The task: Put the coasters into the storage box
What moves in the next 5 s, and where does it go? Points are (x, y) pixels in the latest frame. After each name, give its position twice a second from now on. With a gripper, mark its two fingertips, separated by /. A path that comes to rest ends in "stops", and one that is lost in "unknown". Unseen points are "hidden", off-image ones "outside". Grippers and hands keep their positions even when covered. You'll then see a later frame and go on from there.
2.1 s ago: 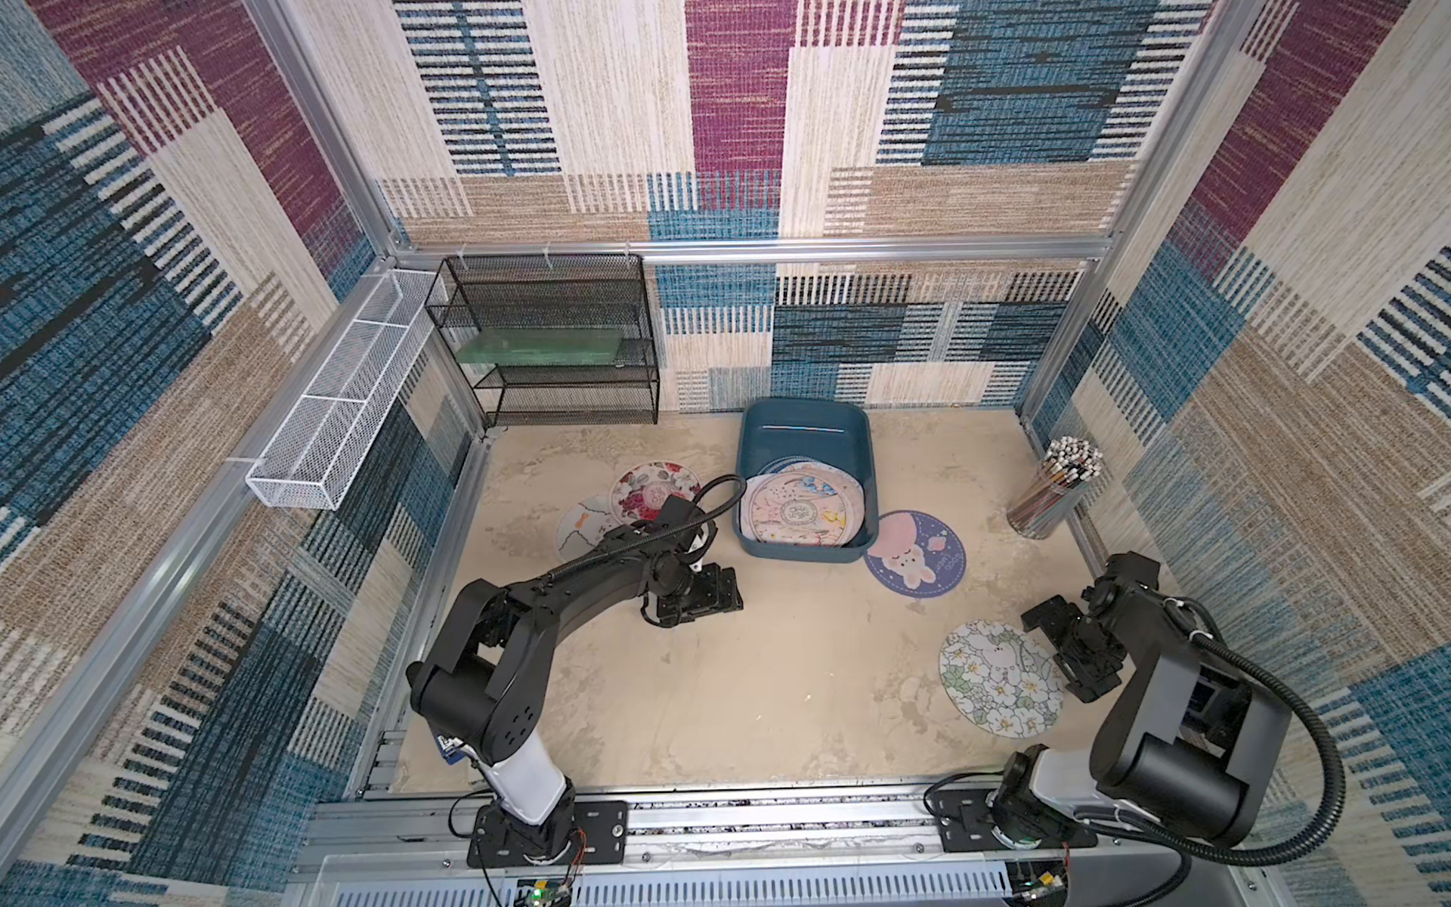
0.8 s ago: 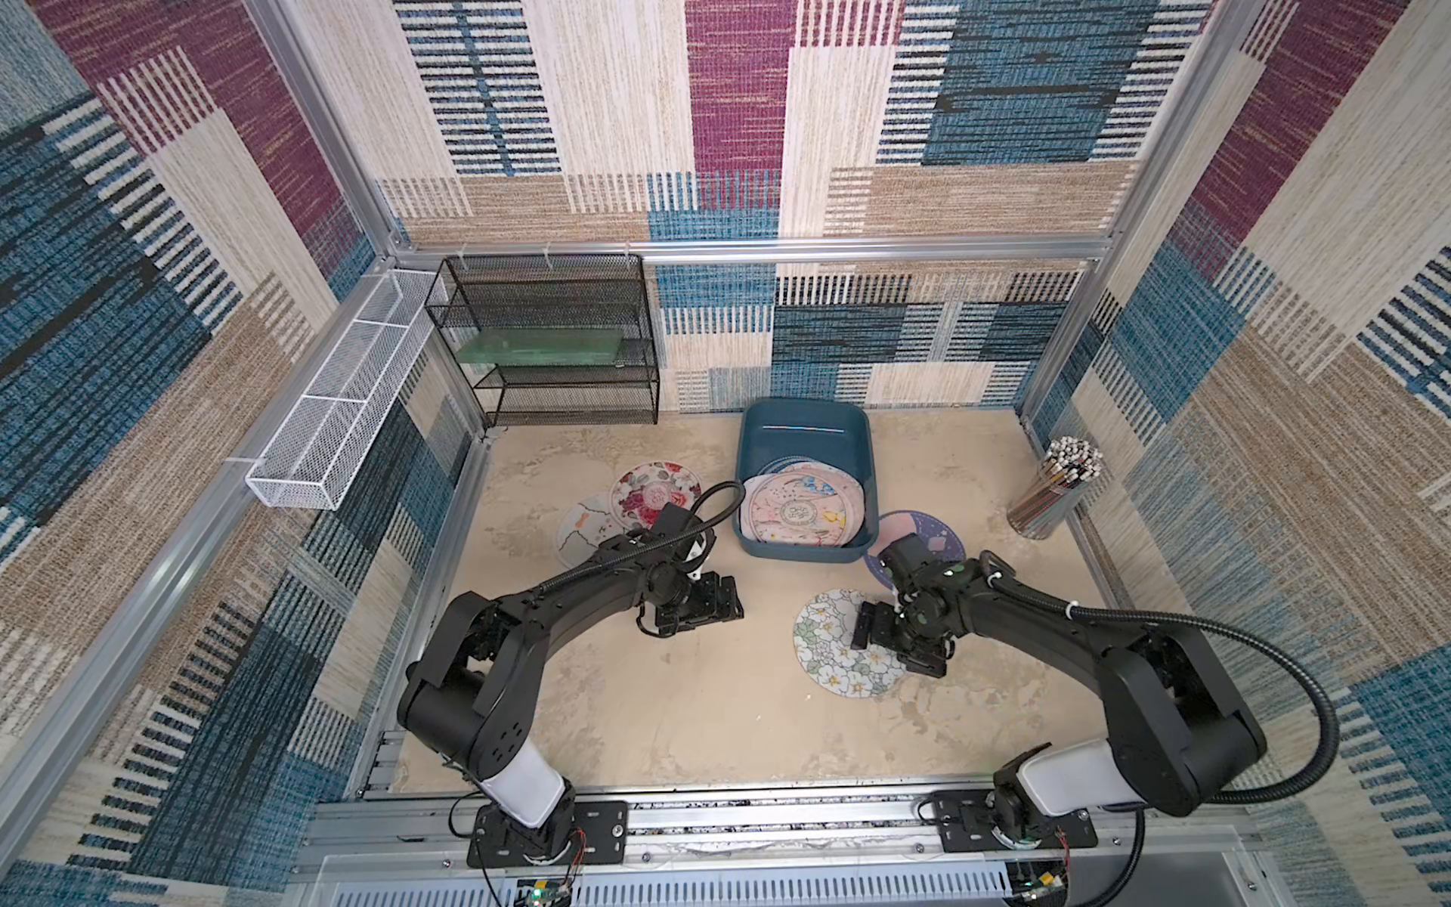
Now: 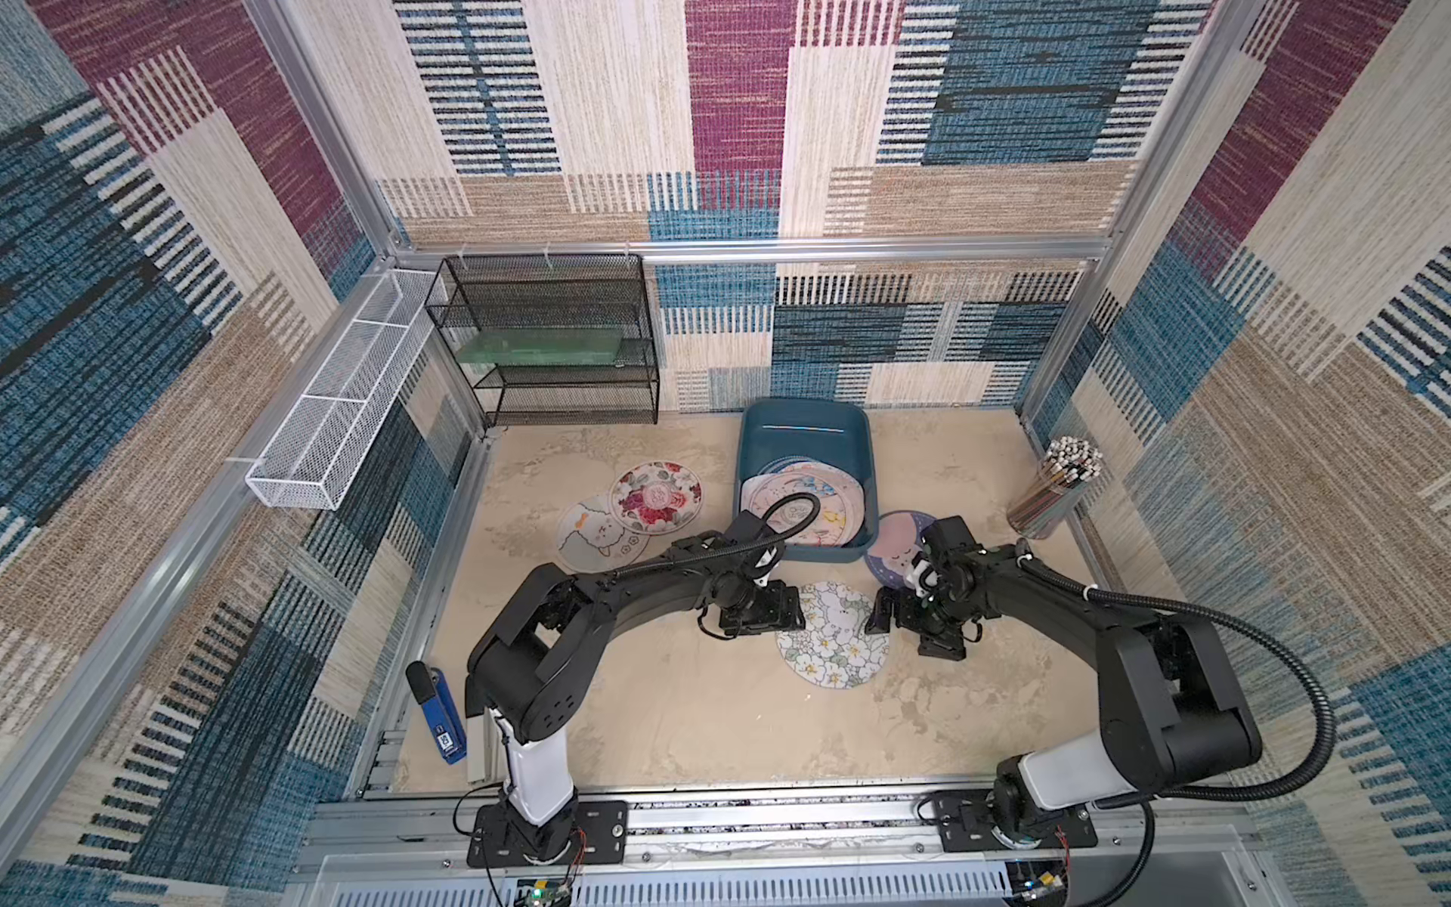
green and white floral coaster: (832, 635) (823, 633) (812, 621) (806, 619) (798, 621) (806, 563) (825, 497) (799, 499) stops
robot's left gripper: (764, 629)/(804, 625) (773, 639)/(812, 634) (781, 638)/(814, 631) (770, 637)/(797, 632) (778, 633)/(782, 632) (785, 588)/(787, 588) (822, 501)/(825, 501) (777, 501)/(810, 500) (744, 500)/(785, 502) (631, 522)/(673, 512) (586, 510)/(620, 497)
robot's right gripper: (867, 635)/(919, 656) (834, 627)/(880, 639) (812, 616)/(852, 627) (813, 615)/(851, 627) (813, 612)/(852, 623) (850, 614)/(894, 630) (859, 610)/(902, 627) (861, 610)/(905, 629) (854, 607)/(897, 625) (818, 605)/(862, 617) (807, 601)/(850, 611)

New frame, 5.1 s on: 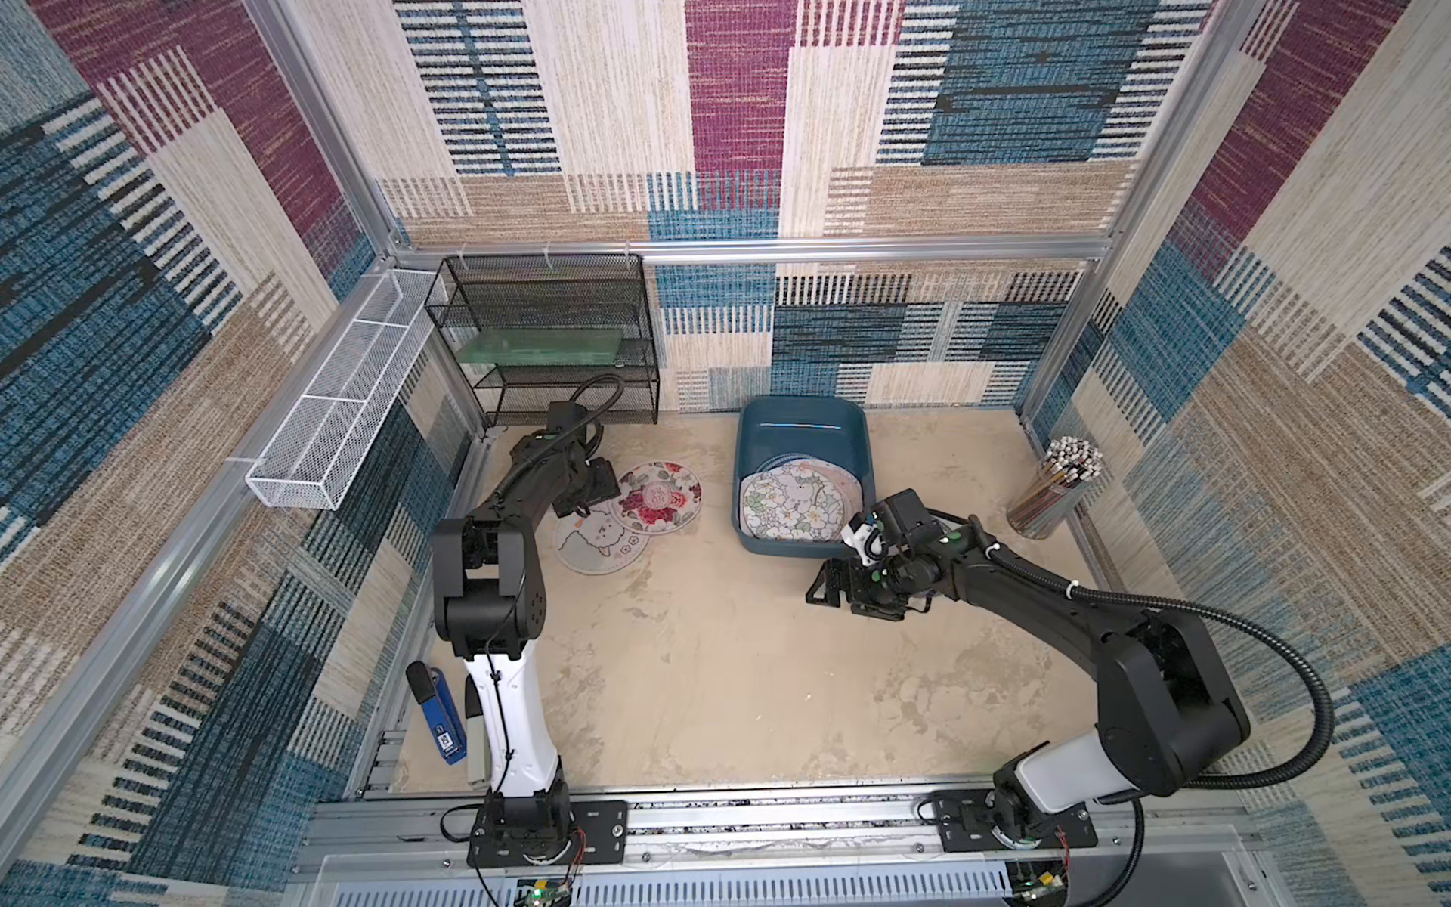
pale alpaca coaster: (603, 535) (603, 535) (603, 535) (619, 540) (665, 552) (695, 557) (700, 556) (695, 557) (695, 539) (757, 503) (820, 467)
red rose coaster: (657, 497) (657, 497) (657, 497) (664, 497) (682, 497) stops
robot's left gripper: (578, 504)/(612, 491) (563, 495)/(591, 485) (569, 500)/(595, 489) (580, 517)/(606, 506) (625, 551)/(649, 541) (650, 582)/(677, 571) (672, 578)/(694, 567) (674, 576)/(675, 576) (675, 534)/(675, 534) (729, 492)/(730, 492) (814, 458)/(815, 458)
robot's right gripper: (807, 599)/(851, 610) (809, 601)/(852, 612) (802, 592)/(845, 604) (799, 588)/(842, 600) (803, 580)/(844, 592) (814, 581)/(854, 592) (802, 581)/(842, 590) (803, 581)/(843, 591) (807, 579)/(846, 590) (825, 575)/(863, 588) (847, 578)/(885, 593)

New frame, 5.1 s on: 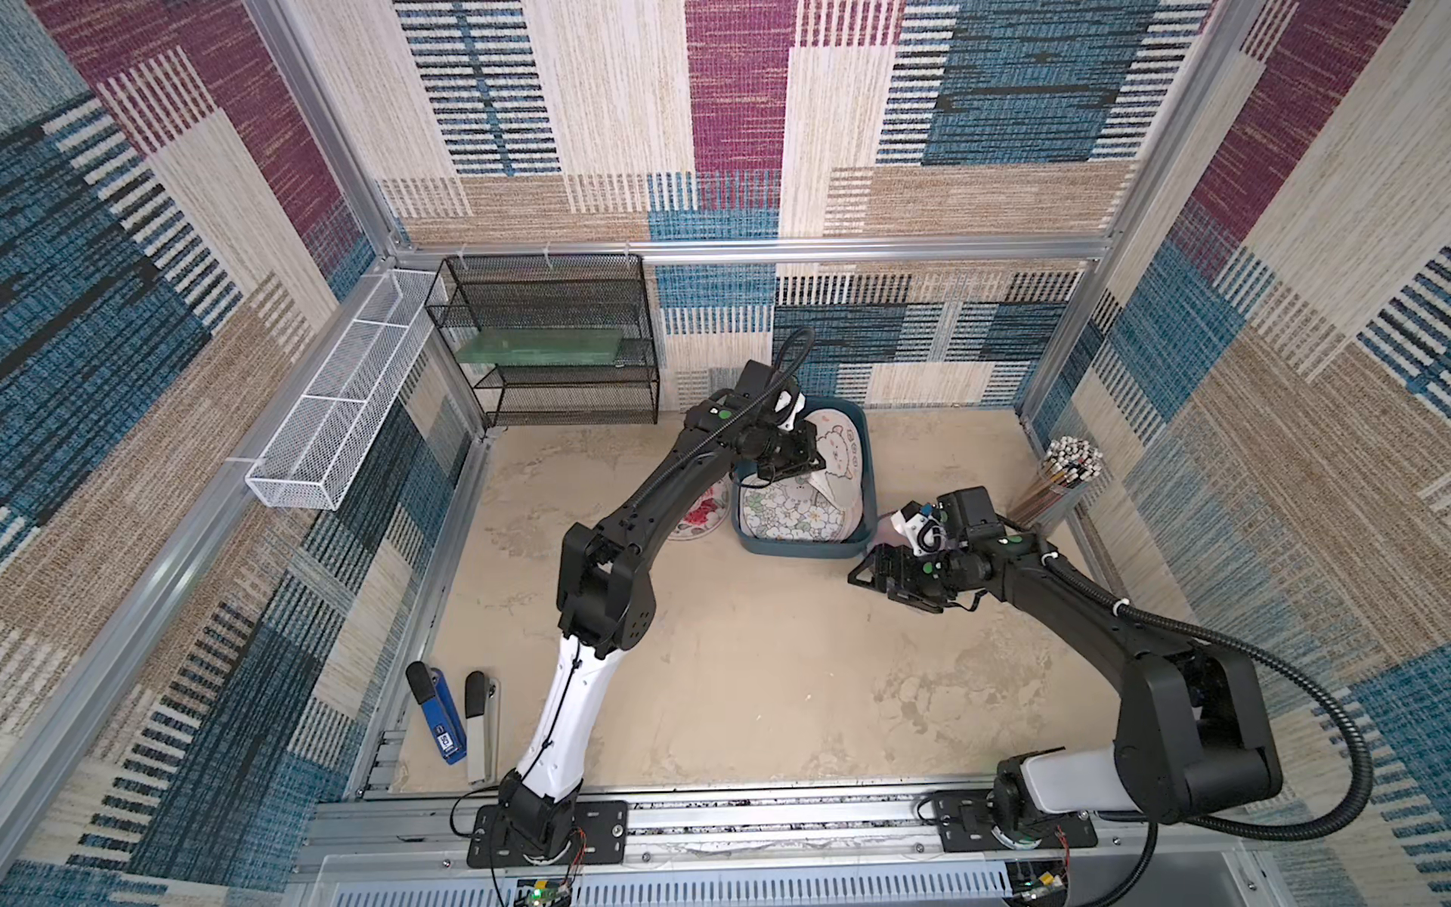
pale alpaca coaster: (832, 460) (814, 499) stops
robot's left gripper: (822, 463)/(823, 463) (788, 505)/(803, 502) (760, 504)/(796, 499) (743, 477)/(786, 473) (664, 477)/(700, 473) (660, 465)/(692, 464) (660, 475)/(690, 474) (662, 498)/(690, 496) (661, 547)/(691, 546) (649, 471)/(685, 463) (653, 476)/(686, 469)

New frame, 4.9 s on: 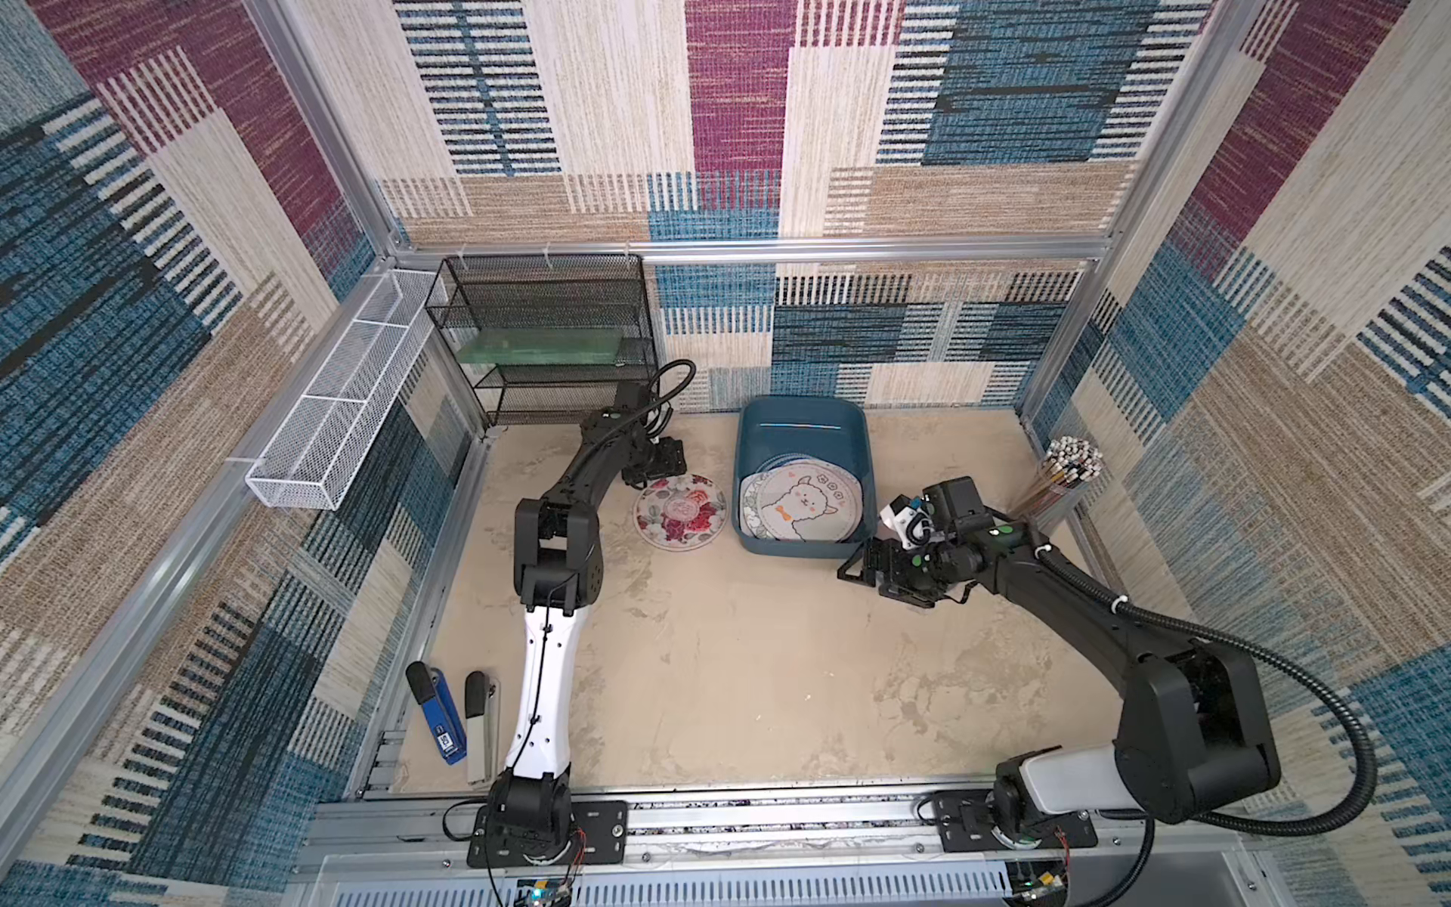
red rose coaster: (680, 512) (685, 515) (703, 558) (732, 594) (732, 594) (732, 594) (732, 594) (730, 594) (728, 596) (726, 593) (724, 550)
robot's left gripper: (652, 474)/(685, 467) (666, 483)/(696, 480) (693, 537)/(721, 534) (684, 608)/(716, 603) (670, 598)/(707, 592) (678, 575)/(712, 570) (684, 583)/(716, 579) (686, 592)/(716, 588) (691, 600)/(710, 597) (698, 596)/(700, 596) (697, 555)/(698, 555)
robot's right gripper: (840, 574)/(879, 590) (839, 566)/(879, 583) (838, 561)/(877, 578) (837, 564)/(876, 581) (837, 567)/(874, 581) (790, 610)/(829, 617) (764, 605)/(802, 611) (755, 596)/(788, 602) (749, 596)/(782, 601) (755, 598)/(789, 603) (783, 582)/(818, 590)

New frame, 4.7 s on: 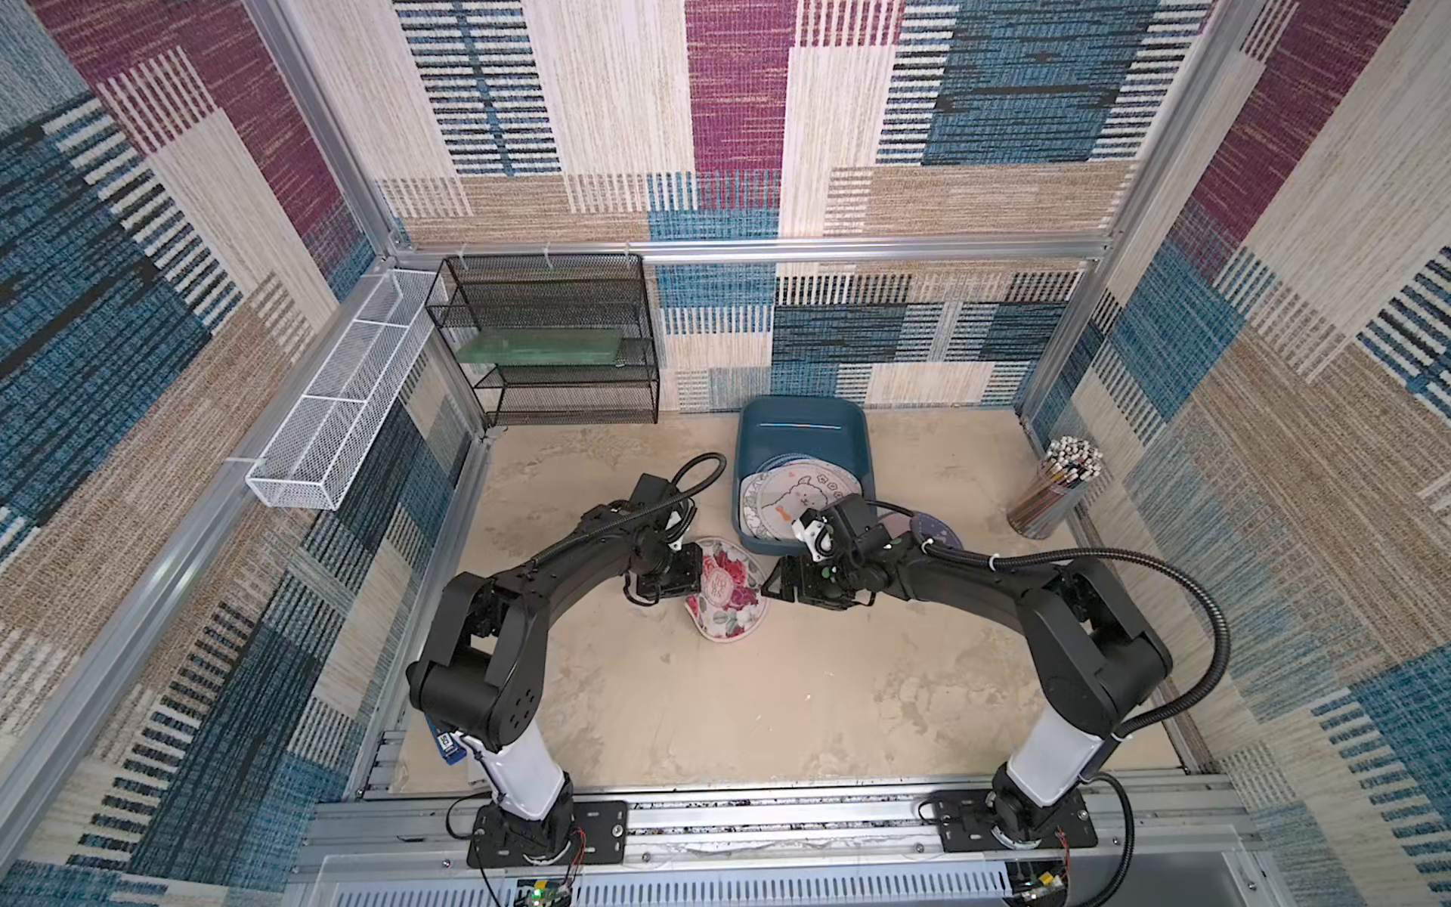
red rose coaster: (721, 587) (726, 526) (778, 482) (823, 486) (807, 501) stops
robot's left gripper: (698, 588)/(699, 588) (702, 535)/(702, 535) (772, 487)/(773, 487) (829, 485)/(830, 485) (785, 501)/(786, 501) (760, 489)/(788, 491) (757, 479)/(791, 481) (741, 521)/(777, 518) (722, 530)/(757, 523) stops
robot's right gripper: (763, 590)/(798, 597) (801, 576)/(836, 586) (836, 566)/(870, 579) (854, 575)/(888, 591) (859, 577)/(893, 593) (858, 576)/(893, 593) (901, 552)/(938, 578) (956, 555)/(989, 587) (939, 552)/(974, 577) (927, 541)/(949, 555) (929, 543)/(938, 548)

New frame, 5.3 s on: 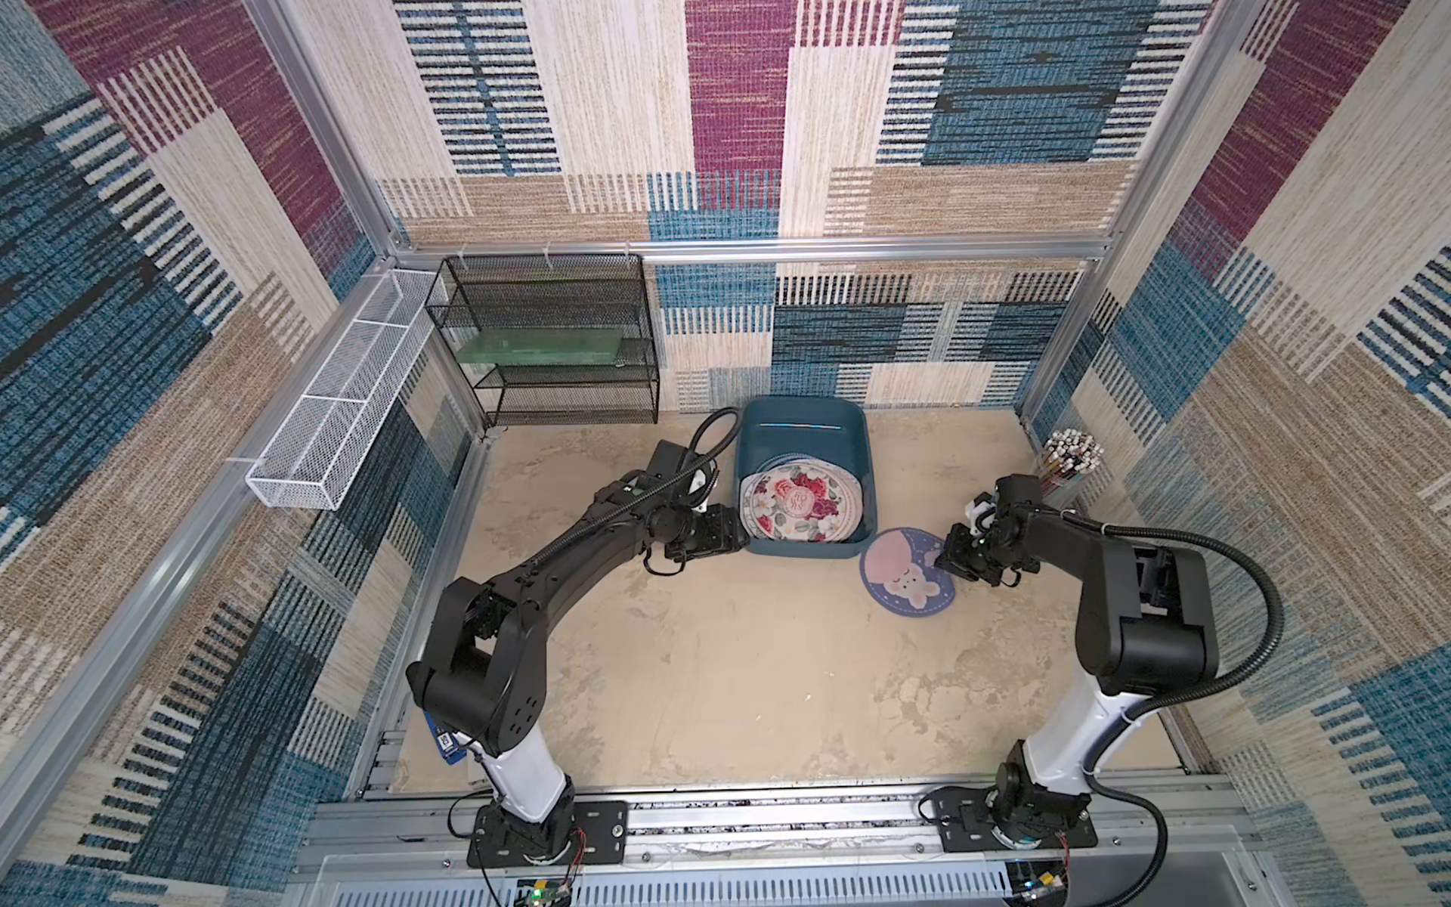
purple bunny coaster: (909, 571) (943, 549) (898, 492) (857, 488) (817, 496) (797, 501) stops
robot's left gripper: (714, 547)/(749, 540) (703, 570)/(737, 562) (691, 586)/(725, 577) (682, 593)/(717, 583) (676, 595)/(711, 585) (672, 596)/(708, 586) (672, 595)/(708, 585) (668, 589)/(704, 579) (613, 559)/(661, 549) (552, 556)/(609, 547) (539, 561)/(595, 555)
robot's right gripper: (938, 563)/(941, 565) (955, 526)/(958, 528) (913, 462)/(916, 464) (812, 442)/(815, 444) (802, 475)/(805, 476) (818, 484)/(824, 486) (815, 480)/(836, 487) (815, 466)/(850, 477) (841, 447)/(885, 456) (918, 479)/(969, 483) (926, 520)/(978, 521)

